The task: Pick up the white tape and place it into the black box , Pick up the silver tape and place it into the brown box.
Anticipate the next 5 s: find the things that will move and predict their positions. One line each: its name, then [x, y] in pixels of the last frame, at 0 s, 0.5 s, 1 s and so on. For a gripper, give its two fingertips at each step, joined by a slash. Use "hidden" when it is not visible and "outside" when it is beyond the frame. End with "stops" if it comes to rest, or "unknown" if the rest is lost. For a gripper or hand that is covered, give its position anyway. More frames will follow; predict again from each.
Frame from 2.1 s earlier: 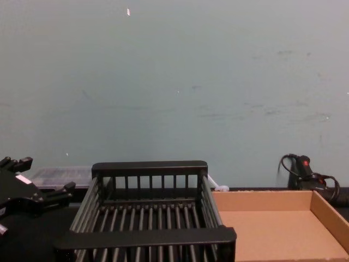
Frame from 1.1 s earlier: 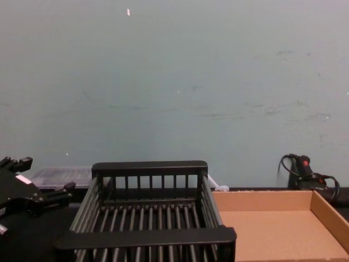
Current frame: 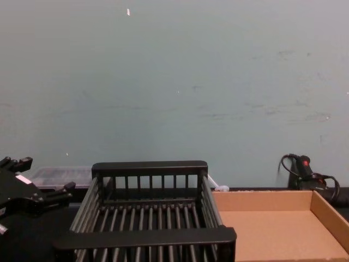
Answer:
white tape roll: hidden hidden hidden hidden [301, 219] [254, 189] [211, 184] [182, 182] [178, 181] [178, 219] [177, 235]
right gripper: outside outside outside outside [310, 199]/[316, 194] [262, 172]/[268, 167] [221, 166]/[226, 162] [192, 164]/[197, 160] [188, 164]/[193, 159] [181, 169]/[198, 155] [176, 173]/[203, 152]

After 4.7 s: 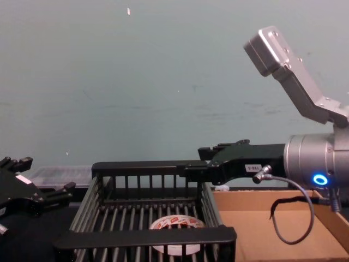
right gripper: [178, 171]/[200, 154] [174, 174]/[206, 151] [187, 167]/[218, 145] [204, 175]/[235, 155] [233, 223]/[261, 209] [256, 261]/[283, 253] outside outside outside outside outside

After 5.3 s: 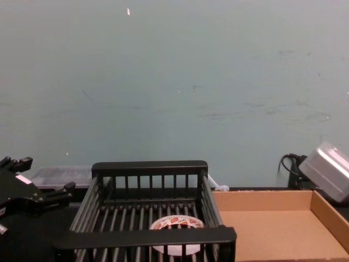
silver tape roll: hidden hidden hidden hidden [298, 239] [297, 225] [296, 221] [295, 229] [293, 238] [292, 248] [292, 248]
right gripper: outside outside outside [274, 261]/[279, 261] [293, 232]/[300, 227] [297, 212]/[305, 208] [297, 209]/[305, 205] [299, 205]/[317, 196] [301, 200]/[331, 185] [303, 195]/[345, 174] [318, 205]/[347, 184]

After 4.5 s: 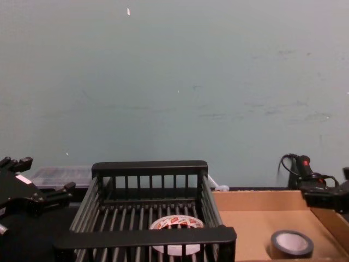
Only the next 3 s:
right gripper: [303, 195]/[345, 174] [318, 205]/[347, 184] [329, 212]/[348, 191] stops

